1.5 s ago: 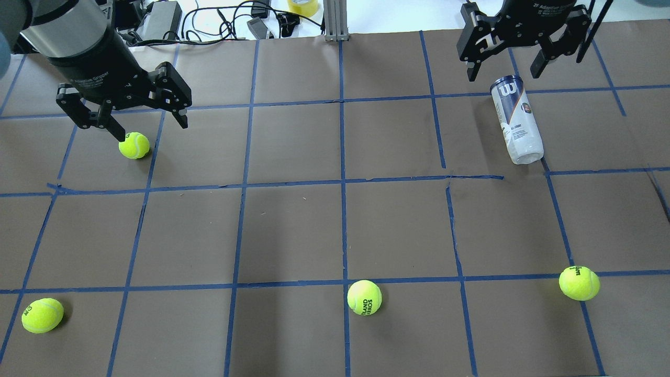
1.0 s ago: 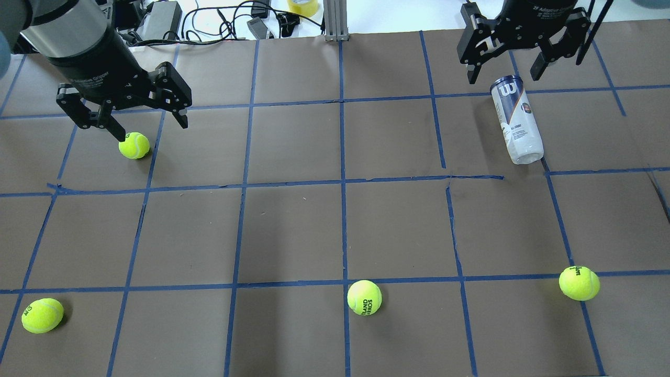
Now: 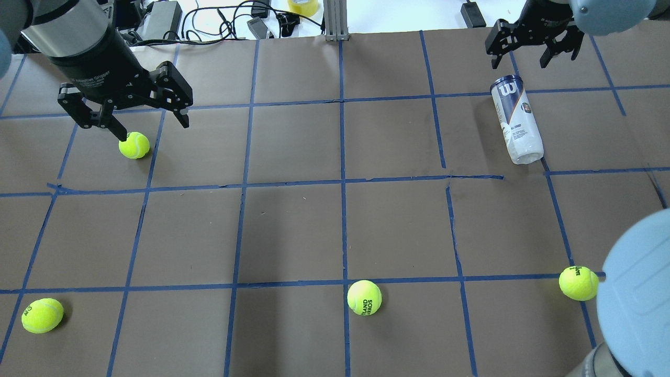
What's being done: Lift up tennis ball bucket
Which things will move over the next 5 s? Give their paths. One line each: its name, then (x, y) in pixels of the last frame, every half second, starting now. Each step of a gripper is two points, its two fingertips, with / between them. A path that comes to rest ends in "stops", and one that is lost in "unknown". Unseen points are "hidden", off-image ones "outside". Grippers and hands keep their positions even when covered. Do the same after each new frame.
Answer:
white and blue tennis ball can: (517, 119) (517, 119) (517, 119) (517, 119) (517, 119) (517, 119) (517, 117) (503, 109) (467, 102) (394, 113) (357, 129)
robot's left gripper: (128, 137)/(185, 125) (128, 137)/(185, 125) (132, 137)/(188, 124) (124, 135)/(180, 122) (100, 135)/(155, 118) (72, 133)/(128, 119) (45, 132)/(106, 122) (49, 137)/(109, 127) (61, 142)/(119, 131) stops
robot's right gripper: (496, 65)/(540, 65) (497, 82)/(536, 80) (495, 96)/(532, 94) (499, 112)/(534, 110) (496, 123)/(530, 121) (496, 124)/(530, 122) (500, 124)/(525, 121) (501, 111)/(523, 109) (443, 109)/(464, 103) (381, 126)/(399, 113) (351, 142)/(362, 123)

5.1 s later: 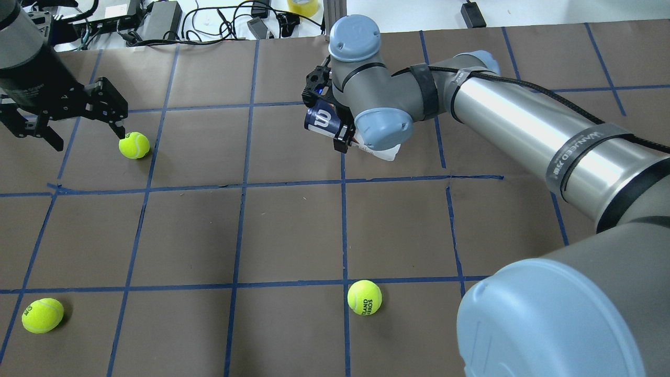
white and blue tennis ball can: (352, 132) (328, 147) (307, 161) (304, 164) stops
robot's left gripper: (64, 147)/(121, 136) (66, 146)/(123, 136) (70, 150)/(126, 140) (70, 149)/(126, 139) (73, 148)/(128, 138) (105, 144)/(154, 131) (140, 141)/(182, 126) (188, 143)/(221, 123) (218, 149)/(245, 129) (233, 153)/(257, 136) (248, 160)/(270, 146)
robot's right gripper: (347, 146)/(356, 127) (320, 171)/(324, 150) (310, 178)/(311, 156) (305, 181)/(308, 152) (303, 171)/(308, 137) (326, 131)/(338, 95) (364, 99)/(389, 69) (412, 73)/(448, 50) (434, 81)/(480, 68) (456, 94)/(508, 85) (456, 92)/(508, 85)

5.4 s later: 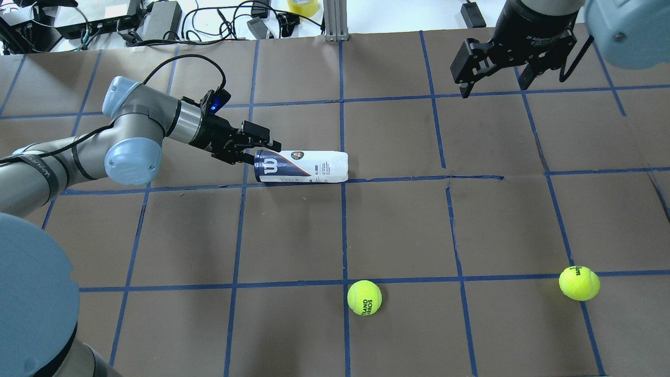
white and blue tennis ball can: (301, 168) (301, 168) (292, 147) (281, 123) (270, 101) (256, 88) (267, 90) (279, 106) stops
robot's left gripper: (258, 162)/(279, 148) (264, 162)/(284, 151) (274, 154)/(281, 150) (279, 120)/(281, 119) (266, 75)/(266, 75) (260, 61)/(260, 61) (274, 68)/(274, 68) (284, 86)/(284, 86) (286, 93)/(294, 93) (271, 83)/(310, 79) (234, 61)/(281, 57)

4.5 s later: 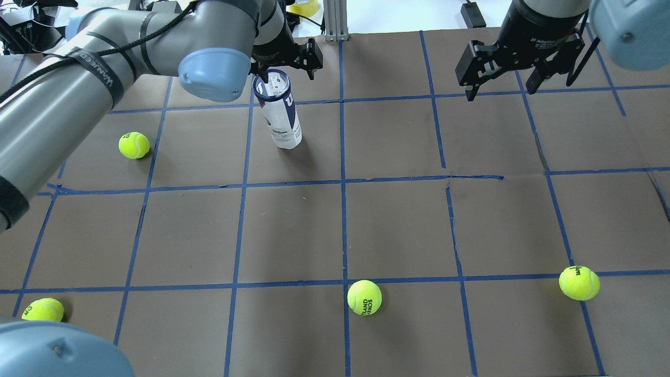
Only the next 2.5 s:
robot's left gripper: (269, 81)/(310, 78) (230, 60)/(277, 57) (164, 75)/(213, 74) (141, 102)/(191, 101) (135, 112)/(187, 111) (137, 124)/(189, 123)

